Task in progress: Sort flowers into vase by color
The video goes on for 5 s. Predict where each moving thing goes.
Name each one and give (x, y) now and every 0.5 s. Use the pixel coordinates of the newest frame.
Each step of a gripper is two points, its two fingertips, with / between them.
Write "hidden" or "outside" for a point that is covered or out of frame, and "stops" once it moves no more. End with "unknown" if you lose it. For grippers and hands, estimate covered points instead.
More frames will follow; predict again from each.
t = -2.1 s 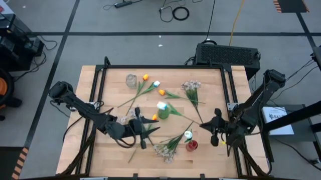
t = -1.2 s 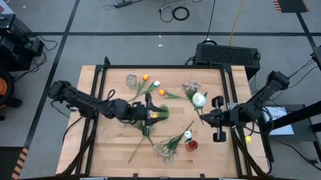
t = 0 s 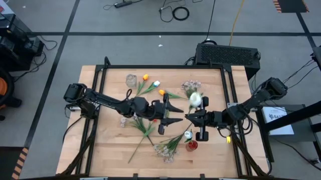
white tulip with green leaves: (194, 103) (186, 101) (188, 100) (186, 102) (190, 85) (200, 107) (203, 103) (204, 107) (205, 111) stops
robot's left gripper: (183, 112)/(183, 119) (189, 114)/(189, 122) (190, 113)/(189, 121) (189, 115)/(189, 118) (187, 117)/(187, 118) (183, 117)/(183, 117) (180, 115)/(180, 115) (180, 115)/(180, 115) (179, 117)/(179, 117) stops
robot's right gripper: (186, 115)/(186, 115) (183, 113)/(183, 113) (184, 113)/(184, 113) (183, 113)/(183, 113) (183, 113)/(184, 110) (186, 116)/(189, 105) (188, 118)/(190, 105) (192, 118)/(194, 109) (192, 117)/(194, 109) (193, 117)/(194, 110) (193, 113)/(193, 113)

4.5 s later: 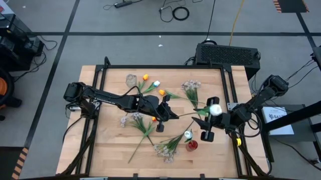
white tulip with green leaves: (205, 111) (205, 112) (208, 112) (219, 113) (229, 122) (224, 125) (218, 127) (216, 127) (211, 126) (208, 129) (205, 131)
robot's left gripper: (178, 117)/(178, 118) (178, 117)/(178, 118) (177, 118)/(176, 123) (172, 115)/(170, 124) (168, 117)/(166, 127) stops
robot's right gripper: (193, 117)/(194, 110) (193, 113)/(193, 113) (195, 111)/(195, 111) (206, 113)/(206, 113) (217, 126)/(217, 126) (215, 130)/(215, 130) (210, 135)/(210, 135) (208, 132)/(208, 132) (204, 131)/(204, 130) (203, 133)/(203, 133) (201, 134)/(201, 134)

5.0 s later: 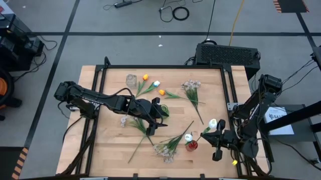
robot's right gripper: (201, 134)/(201, 134) (197, 135)/(197, 134) (197, 137)/(197, 135) (199, 140)/(200, 134) (209, 140)/(210, 129) (213, 134)/(215, 123) (221, 118)/(222, 106) (218, 80)/(224, 73) (214, 81)/(220, 77) (202, 93)/(206, 89) (195, 96)/(198, 92)

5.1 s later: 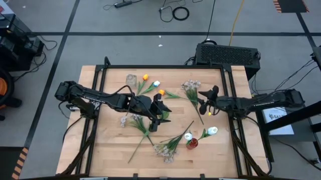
robot's left gripper: (171, 111)/(170, 121) (171, 112)/(170, 121) (167, 113)/(165, 122) (162, 111)/(161, 120) (148, 94)/(150, 101) (131, 98)/(134, 105) (125, 99)/(129, 105) (129, 101)/(132, 107) (130, 102)/(133, 106) (132, 104)/(133, 106) (132, 105)/(132, 105)
robot's right gripper: (194, 97)/(198, 93) (194, 101)/(197, 96) (194, 102)/(196, 97) (190, 102)/(192, 97) stops

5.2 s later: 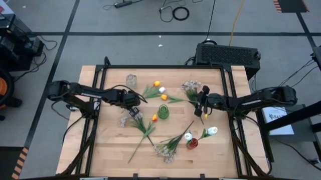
yellow tulip with long stem: (146, 92) (147, 83) (149, 76) (149, 77) (146, 79) (144, 76) (146, 73) (151, 75) (150, 79) (154, 82) (162, 84)
robot's left gripper: (132, 104)/(132, 104) (131, 99)/(131, 99) (137, 89)/(137, 90) (142, 92)/(142, 93) (142, 93)/(142, 93) (141, 89)/(142, 89) (144, 89)/(144, 89) (150, 90)/(150, 91) (153, 96)/(153, 96) (158, 100)/(158, 101) (163, 96)/(163, 97)
robot's right gripper: (188, 101)/(190, 95) (188, 99)/(190, 94) (186, 96)/(188, 91) (186, 95)/(188, 89) (188, 86)/(191, 81) (184, 86)/(187, 80) (185, 84)/(188, 78) (185, 82)/(188, 77) (185, 81)/(188, 76) (185, 85)/(186, 79) (183, 88)/(183, 81)

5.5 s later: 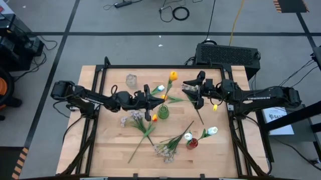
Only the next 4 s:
yellow tulip with long stem: (170, 85) (173, 90) (177, 94) (179, 97) stops
robot's right gripper: (182, 89)/(183, 82) (182, 89)/(183, 82) (182, 89)/(183, 82) (182, 89)/(183, 82) (181, 91)/(182, 84) (182, 94)/(182, 87) (184, 98)/(183, 90) (184, 96)/(183, 90) (184, 93)/(184, 93)

